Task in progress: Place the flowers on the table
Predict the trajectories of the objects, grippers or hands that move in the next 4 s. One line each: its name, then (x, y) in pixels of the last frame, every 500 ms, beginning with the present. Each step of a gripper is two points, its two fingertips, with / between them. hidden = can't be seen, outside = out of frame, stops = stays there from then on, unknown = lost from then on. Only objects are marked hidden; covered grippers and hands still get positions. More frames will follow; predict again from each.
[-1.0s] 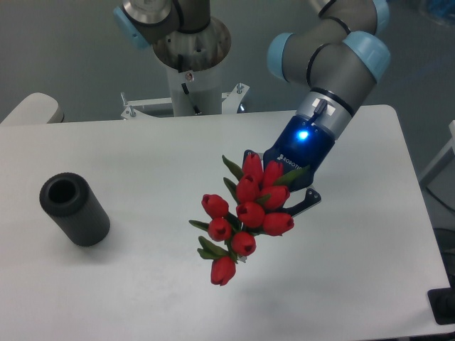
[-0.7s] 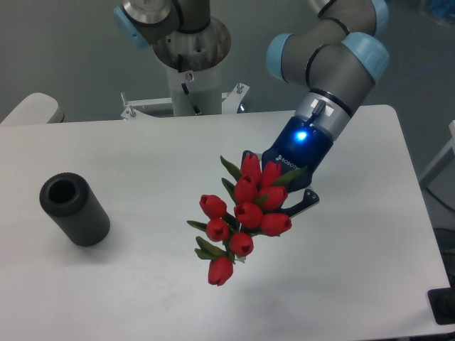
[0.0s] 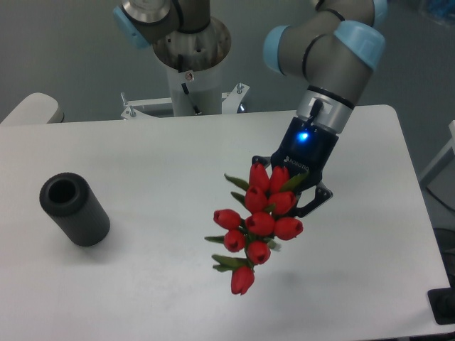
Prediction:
red tulip bouquet: (259, 223) (250, 235) (244, 232) (236, 228) (227, 229) (220, 228) stops
gripper: (277, 233)/(258, 222) (277, 235)/(261, 227) (271, 230)/(258, 221) (251, 228)/(242, 218) (241, 233)/(233, 223) (247, 242)/(227, 215) (260, 249)/(234, 220) (282, 253)/(246, 223) (317, 245)/(280, 213)

